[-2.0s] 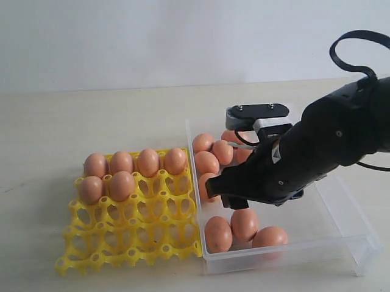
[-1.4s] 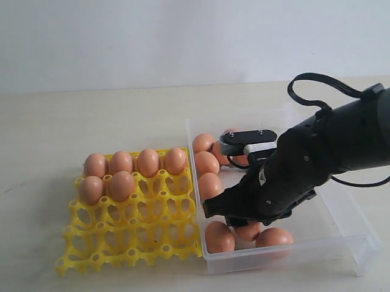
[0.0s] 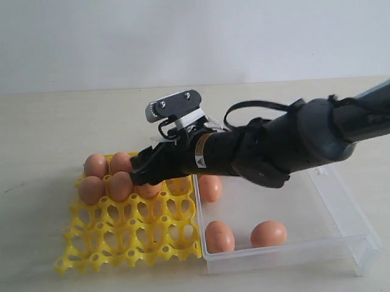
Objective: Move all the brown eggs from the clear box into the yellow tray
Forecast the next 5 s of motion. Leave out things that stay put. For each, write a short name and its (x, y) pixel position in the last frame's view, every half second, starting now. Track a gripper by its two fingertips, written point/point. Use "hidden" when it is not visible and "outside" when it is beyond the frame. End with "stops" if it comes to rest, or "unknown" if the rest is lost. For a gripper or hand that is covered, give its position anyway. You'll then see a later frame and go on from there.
brown egg: (210, 187) (210, 187) (210, 187) (210, 187) (210, 187) (212, 187) (214, 177) (193, 149) (167, 139) (173, 156) (176, 168)
brown egg: (269, 235) (260, 229) (264, 233) (267, 235) (263, 231) (264, 231) (266, 235) (262, 230) (262, 230) (265, 234) (264, 233)
robot's right gripper: (136, 161)/(166, 147) (247, 170)/(286, 165) (258, 213)/(296, 204) (222, 175)/(256, 174) (207, 176)/(238, 175) (201, 177)/(231, 176) (202, 185)/(227, 183) (171, 119)/(196, 111) (152, 153)/(175, 143) (163, 164)/(185, 154) (157, 160)/(185, 149)

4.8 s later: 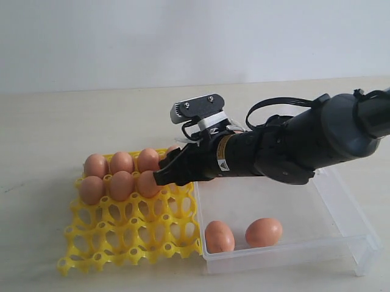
brown egg: (175, 159) (177, 181) (177, 181) (177, 181) (177, 181) (177, 181) hidden hidden (177, 181) (177, 181) hidden
brown egg: (219, 237) (219, 237) (219, 237) (219, 237) (219, 233) (218, 203) (177, 171) (117, 169) (82, 195) (79, 197) (83, 213)
robot's right gripper: (162, 167)/(185, 157) (237, 125)/(247, 123) (245, 202)/(282, 199) (208, 233)/(239, 218) (212, 247)/(239, 232) (215, 239)/(237, 225) (194, 172)/(216, 156) (86, 184)/(111, 168) (77, 213)/(99, 197) (72, 213)/(95, 199) (65, 204)/(93, 189)

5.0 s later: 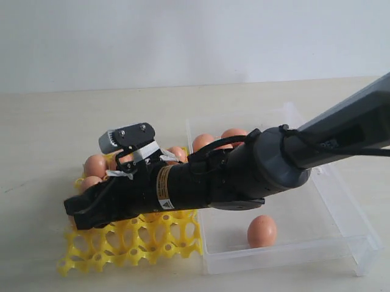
brown egg: (262, 232) (260, 231) (260, 231) (260, 232) (239, 205) (181, 176) (122, 176) (118, 195) (119, 206) (119, 210) (119, 210)
robot's right gripper: (65, 204)/(93, 189) (187, 91)/(203, 86) (243, 198)/(282, 191) (235, 221)/(273, 218) (239, 227)/(267, 224) (146, 151)/(172, 140) (91, 177)/(116, 167) (90, 188)/(117, 176) (125, 147)/(142, 140) (255, 143)/(260, 141) (263, 135)/(289, 135)

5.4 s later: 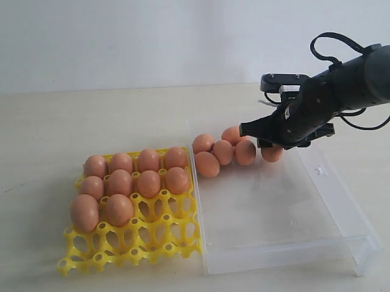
brown egg: (272, 150) (256, 142) (182, 131) (142, 180) (141, 190) (147, 202) (149, 207) stops
brown egg: (245, 152) (245, 152) (245, 152) (245, 152) (245, 152) hidden hidden (247, 152) (250, 151) (221, 102) (166, 160)
robot's right gripper: (259, 144)/(283, 144) (254, 128)/(279, 128) (157, 127)/(183, 118) (129, 187)/(152, 169) (128, 196)/(150, 177) (124, 198)/(154, 173) (234, 124)/(234, 124) (241, 131)/(274, 134) (237, 151)/(264, 153) (199, 98)/(224, 96) (152, 173)/(176, 156)

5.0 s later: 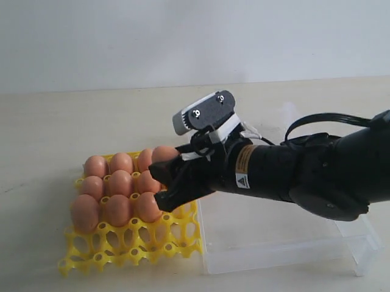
brown egg: (166, 160) (168, 177) (170, 189) (174, 194) (178, 198) (180, 201) (180, 201) (180, 201) (180, 201) hidden hidden
brown egg: hidden hidden hidden hidden hidden (223, 152) (222, 142) (179, 137) (105, 174) (73, 222) (76, 230)
brown egg: hidden hidden (234, 135) (234, 135) (234, 135) (234, 135) hidden (235, 136) hidden (235, 144) (235, 144)
robot's right gripper: (152, 173)/(176, 156) (156, 198)/(179, 181) (153, 199)/(182, 177) (202, 111)/(202, 111) (235, 113)/(252, 111) (212, 141)/(240, 141) (211, 151)/(234, 151) (163, 114)/(189, 108) (61, 190)/(91, 168) (50, 234)/(80, 214) (47, 234)/(77, 218)

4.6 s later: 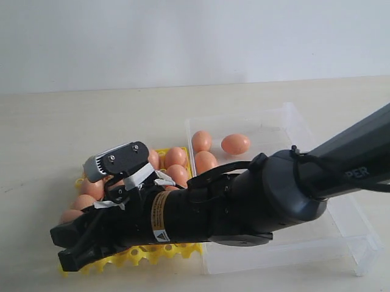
brown egg: (74, 225) (77, 232) (80, 238) (82, 245) stops
brown egg: (235, 144) (235, 144) (235, 144) (235, 144) (237, 144) (206, 147) (155, 153) (104, 158) (111, 195) (117, 232) (120, 239)
robot's right gripper: (53, 237)/(82, 218) (44, 235)/(80, 217) (83, 161)/(86, 159) (234, 127)/(240, 124) (225, 146)/(243, 121) (224, 152)/(238, 133) (216, 130)/(235, 115) (93, 161)/(124, 145) (82, 220)/(112, 204) (82, 226)/(116, 210) (153, 134)/(154, 134)

